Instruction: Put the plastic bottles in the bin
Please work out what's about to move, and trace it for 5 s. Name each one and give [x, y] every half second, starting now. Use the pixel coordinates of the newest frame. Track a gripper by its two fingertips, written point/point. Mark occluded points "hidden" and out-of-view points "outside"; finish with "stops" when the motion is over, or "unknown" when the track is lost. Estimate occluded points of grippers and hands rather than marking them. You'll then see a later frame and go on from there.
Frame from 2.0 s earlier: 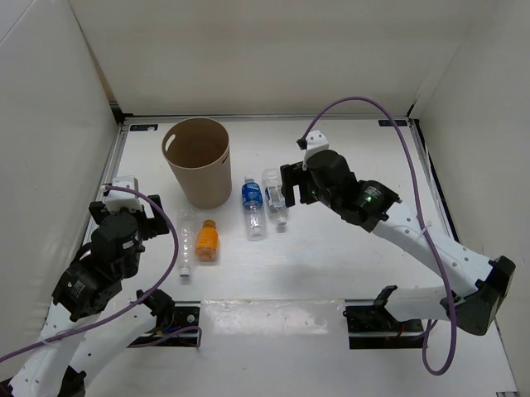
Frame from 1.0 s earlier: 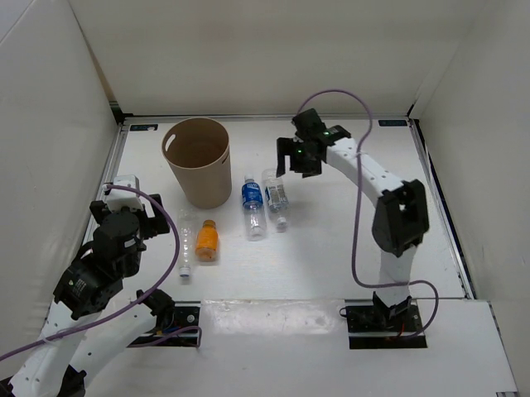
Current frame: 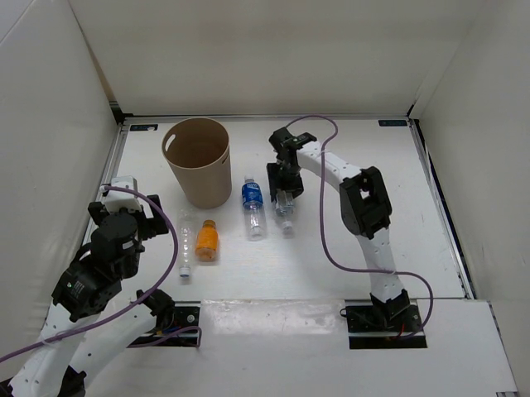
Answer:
clear bottle with white label: [283, 203] [282, 151] [235, 133] [198, 150] [198, 161] stops
bottle with blue label: [253, 208] [253, 208] [253, 208] [253, 208] [253, 208] [253, 208] [254, 209] [254, 210] [262, 203] [266, 156] [211, 119]
robot's right gripper: [273, 201]/[289, 200] [273, 143]/[293, 139] [216, 130]/[236, 120] [177, 126]/[200, 110] [193, 123]/[220, 107] [267, 136]/[294, 133] [248, 197]/[270, 197] [243, 205]/[265, 205] [262, 211]/[272, 213] [261, 161]/[271, 162] [195, 98]/[209, 94]

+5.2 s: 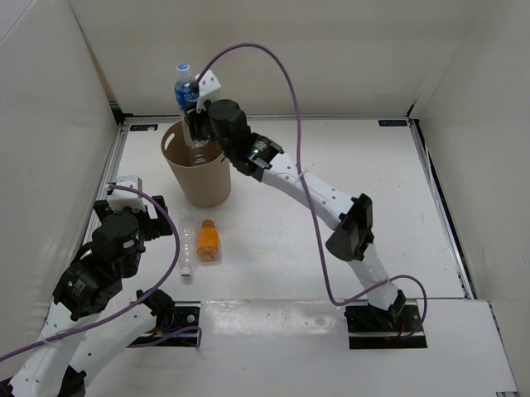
bottle with blue label: [190, 106] [189, 147] [190, 148] [190, 148] [190, 148] [190, 148] [190, 148] hidden hidden hidden [189, 148]
slim clear unlabelled bottle: [187, 243] [187, 243] [187, 243] [187, 243] [189, 243] [194, 241] [202, 209] [211, 141] [202, 111] [196, 117] [206, 138]
small orange bottle: [207, 241] [207, 241] [207, 241] [215, 242] [243, 233] [269, 209] [267, 181] [246, 165] [236, 162] stops
robot's left gripper: [129, 209]/[165, 207] [129, 208]/[165, 206] [148, 210]/[181, 206] [173, 234]/[200, 227] [174, 238]/[198, 230] [183, 235]/[200, 230] [197, 207]/[216, 205] [192, 131]/[215, 131] [182, 102]/[202, 98] [178, 116]/[208, 108] [147, 125]/[182, 117]
robot's right gripper: [187, 116]/[200, 110] [201, 113]/[232, 100] [283, 186]/[314, 174] [356, 226]/[380, 218] [374, 229]/[401, 224] [399, 235]/[426, 235] [387, 238]/[417, 236] [387, 237]/[417, 236] [385, 237]/[415, 235] [384, 236]/[414, 235] [379, 234]/[407, 232]

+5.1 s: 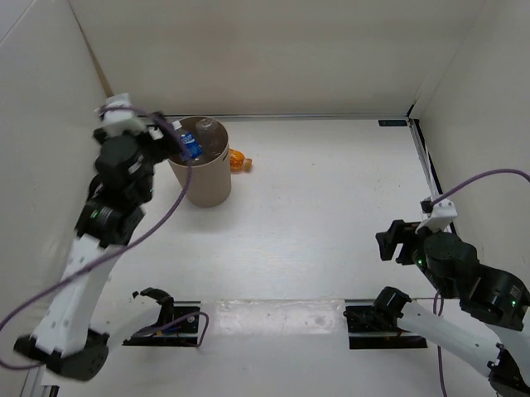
tan bin: [197, 162] [197, 162] [197, 162] [197, 162] [194, 163] [191, 164] [186, 167] [182, 168] [176, 171] [172, 172] [171, 172]
bottle with blue label: [189, 148] [188, 148] [188, 148] [188, 148] [185, 149] [181, 151] [176, 153] [172, 154] [166, 155] [163, 156] [162, 157]
slim clear unlabelled bottle: [208, 141] [208, 141] [208, 141] [208, 141] [205, 143] [202, 145] [196, 148] [193, 150] [187, 153] [185, 155] [184, 157]
small orange bottle: [234, 160] [234, 160] [234, 160] [234, 160] [234, 160] [235, 160] [234, 161] [233, 161] [231, 167] [230, 168] [222, 143]
robot's left gripper: [134, 134]/[170, 125] [132, 207]/[166, 201] [126, 212]/[160, 205] [129, 211]/[163, 204] [129, 211]/[163, 204] [130, 211]/[164, 204] [133, 210]/[166, 204] stops
robot's right gripper: [378, 233]/[404, 231] [315, 188]/[342, 184] [261, 155]/[278, 148] [252, 159]/[266, 147] [235, 153]/[246, 133] [239, 163]/[244, 141] [234, 165]/[237, 143] [233, 167]/[236, 145] [232, 173]/[232, 151] [234, 165]/[234, 159] [247, 169]/[247, 169]

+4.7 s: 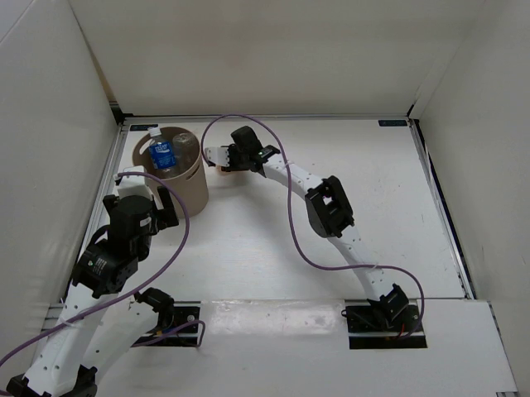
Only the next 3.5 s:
small orange bottle: [229, 166] [218, 130] [213, 115] stops
robot's right gripper: [236, 163]/[236, 155] [253, 170]/[253, 170] [262, 166]/[268, 155] [267, 153]/[285, 139] [289, 147]/[310, 139] [291, 145]/[313, 139] [295, 144]/[318, 140] [295, 137]/[318, 134]

